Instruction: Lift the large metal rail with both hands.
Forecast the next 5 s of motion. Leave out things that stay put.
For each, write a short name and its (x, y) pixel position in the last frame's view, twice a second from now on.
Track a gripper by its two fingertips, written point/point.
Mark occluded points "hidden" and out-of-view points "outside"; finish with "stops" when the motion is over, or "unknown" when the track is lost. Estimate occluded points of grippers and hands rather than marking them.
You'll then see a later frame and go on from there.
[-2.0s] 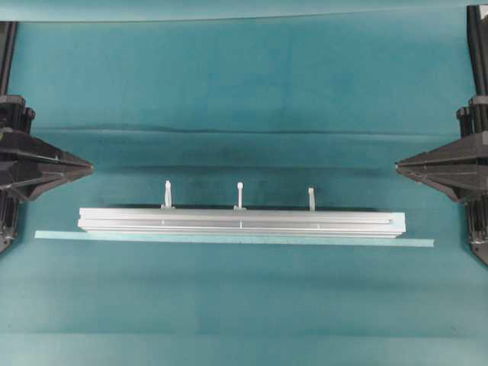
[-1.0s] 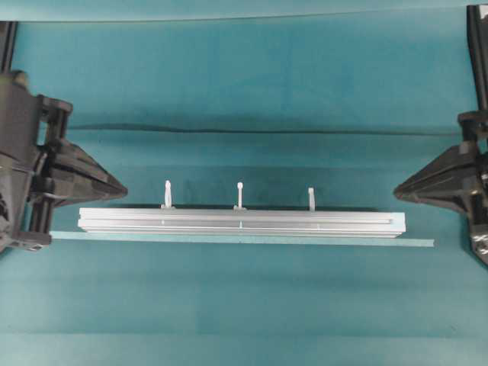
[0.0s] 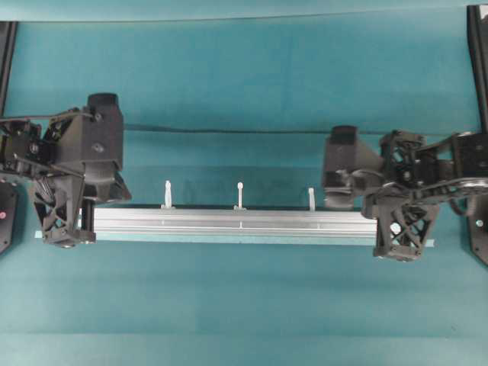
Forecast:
large metal rail: (242, 223) (242, 223) (242, 223) (242, 223) (242, 223) (242, 223) (242, 223) (242, 223) (242, 223) (245, 210) (247, 197)
left gripper: (131, 195)/(130, 199) (133, 191)/(131, 213) (134, 187)/(132, 226) (144, 190)/(142, 234) (153, 195)/(151, 239) (157, 200)/(156, 242) (159, 201)/(158, 242) (161, 210)/(161, 232) (161, 210)/(161, 232) (154, 195)/(153, 219) (148, 180)/(144, 207)
right gripper: (361, 206)/(361, 212) (356, 199)/(355, 221) (351, 191)/(349, 230) (344, 193)/(341, 236) (335, 199)/(333, 241) (331, 204)/(329, 245) (331, 205)/(329, 246) (329, 213)/(328, 236) (329, 213)/(328, 236) (343, 199)/(342, 224) (357, 186)/(355, 213)

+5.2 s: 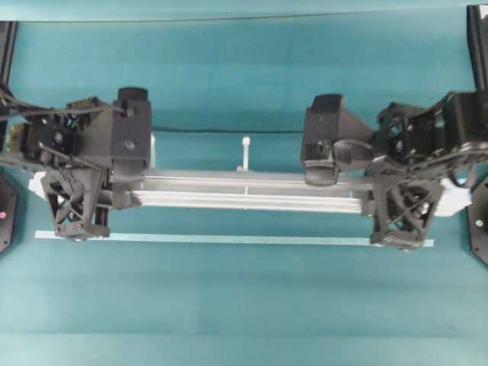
large metal rail: (249, 191) (254, 175) (253, 163) (251, 164) (250, 178) (248, 191) (245, 203) (243, 213) (241, 221) stops
left gripper: (145, 174)/(141, 202) (136, 156)/(132, 189) (126, 144)/(122, 179) (126, 144)/(123, 180) (139, 161)/(136, 192) (151, 177)/(149, 204) (158, 191)/(157, 215) (159, 201)/(159, 224) (160, 209)/(160, 230) stops
right gripper: (363, 180)/(361, 209) (383, 162)/(381, 196) (390, 152)/(387, 188) (386, 153)/(383, 189) (369, 168)/(366, 199) (353, 183)/(350, 210) (337, 194)/(336, 219) (331, 204)/(329, 228) (328, 212)/(326, 235) stops

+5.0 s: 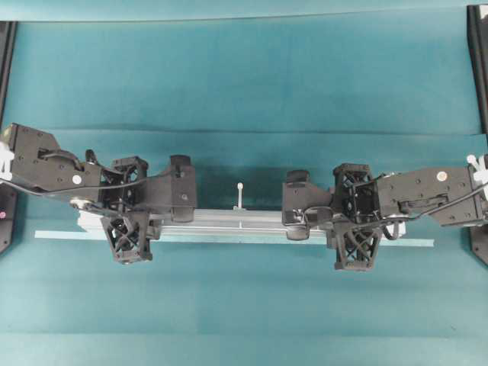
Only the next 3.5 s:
left gripper: (162, 211)/(162, 233) (161, 211)/(161, 233) (160, 211)/(161, 233) (159, 205)/(161, 236) (159, 194)/(161, 239) (156, 186)/(158, 230) (149, 177)/(151, 221) (143, 167)/(143, 213)
right gripper: (328, 215)/(326, 237) (329, 215)/(327, 237) (329, 215)/(327, 237) (331, 211)/(330, 242) (333, 199)/(332, 244) (340, 184)/(339, 230) (360, 168)/(358, 216) (377, 153)/(375, 204)

